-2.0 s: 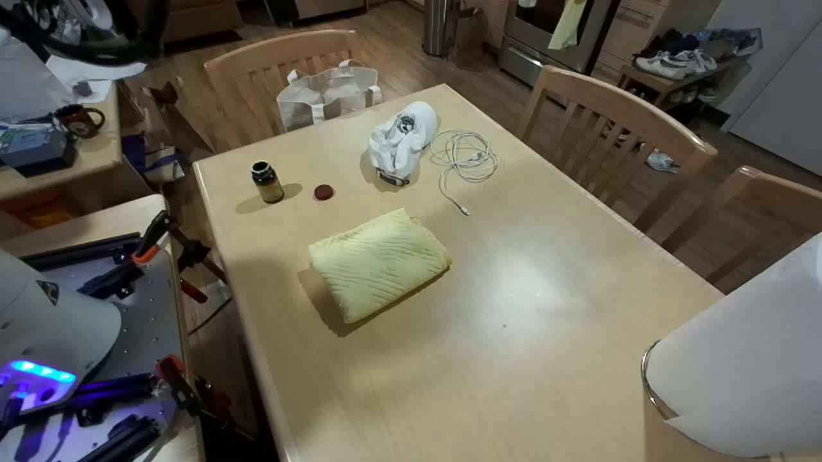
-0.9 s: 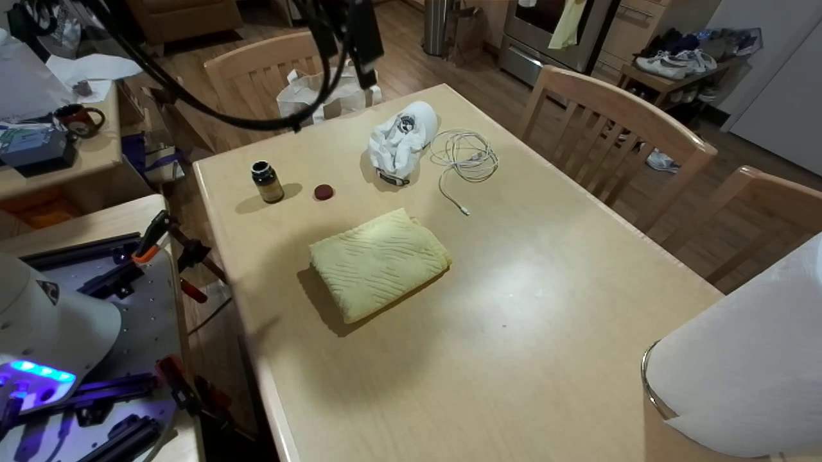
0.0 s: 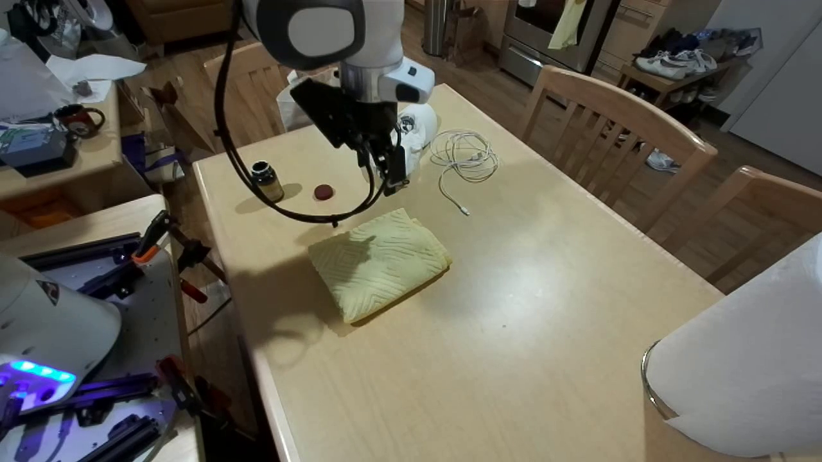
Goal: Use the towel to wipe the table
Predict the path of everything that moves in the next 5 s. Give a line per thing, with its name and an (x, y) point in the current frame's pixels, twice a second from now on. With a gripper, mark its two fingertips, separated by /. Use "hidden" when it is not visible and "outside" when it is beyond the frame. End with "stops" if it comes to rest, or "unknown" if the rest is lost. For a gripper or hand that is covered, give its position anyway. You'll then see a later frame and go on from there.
yellow towel: (378, 264) (378, 264) (378, 264) (378, 264) (376, 257) (377, 250) (406, 224) (435, 198) (460, 178) (458, 194) (448, 216)
white coiled cable: (464, 160) (464, 160) (464, 160) (464, 160) (464, 160) (464, 160) (466, 153) (469, 146) stops
gripper: (388, 193)/(365, 167) (388, 221)/(371, 192) (375, 243)/(363, 211) (366, 248)/(355, 217) (365, 242)/(357, 226) (362, 233)/(360, 231) (382, 211)/(381, 209) (449, 160)/(447, 159) (465, 155)/(464, 154) (452, 192)/(451, 191) (436, 213)/(434, 211)

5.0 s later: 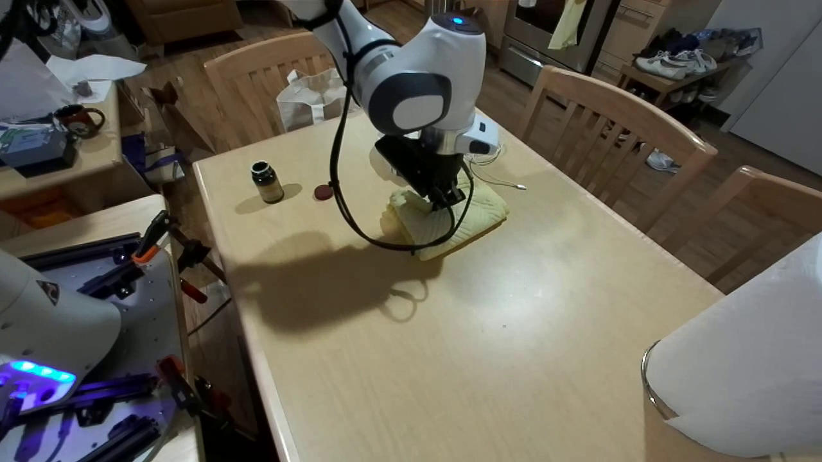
yellow towel: (448, 216) (393, 246) (339, 276) (352, 263) (403, 233) (439, 218) (443, 223) (447, 228) (413, 250) (367, 273) (358, 276)
gripper: (436, 213)/(434, 211) (384, 250)/(383, 248) (321, 272)/(320, 269) (340, 253)/(339, 251) (402, 212)/(401, 210) (463, 184)/(461, 182) (475, 198)/(474, 196) (460, 223)/(459, 222) (410, 248)/(409, 246) (361, 278)/(360, 275) (356, 272)/(355, 270)

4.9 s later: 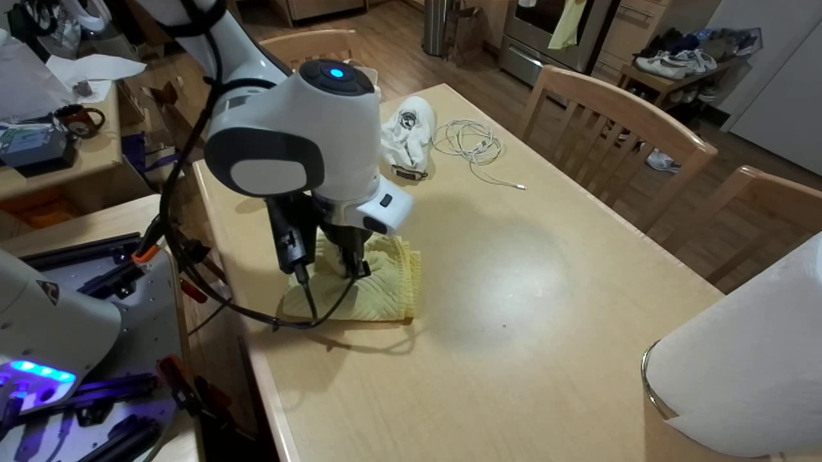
yellow towel: (349, 278) (384, 271) (420, 255) (441, 239) (445, 238) (439, 244) (406, 265) (372, 286) (348, 291) (348, 284) (339, 277)
gripper: (353, 277)/(352, 274) (387, 255)/(386, 253) (435, 220)/(433, 218) (484, 202)/(483, 201) (503, 216)/(501, 214) (491, 235)/(489, 234) (465, 261)/(463, 259) (418, 298)/(417, 296) (399, 286)/(398, 284) (406, 256)/(405, 253) (372, 239)/(371, 237)

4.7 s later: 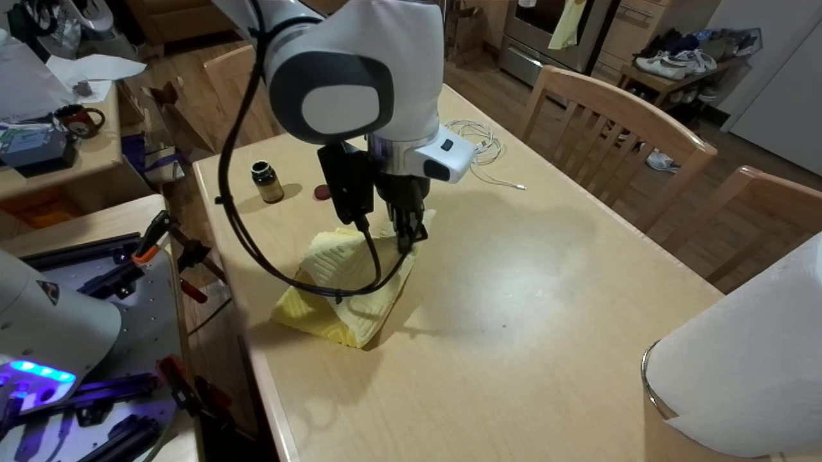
yellow towel: (351, 281) (334, 274) (317, 268) (310, 265) (306, 262) (307, 249) (316, 237) (316, 240) (306, 235) stops
gripper: (404, 251)/(403, 249) (352, 231)/(350, 229) (316, 223)/(314, 221) (297, 232)/(295, 230) (287, 230)/(285, 228) (310, 212)/(308, 211) (330, 217)/(328, 216) (312, 220)/(310, 218) (286, 206)/(284, 205) (281, 196)/(260, 183) (288, 163)/(250, 132)

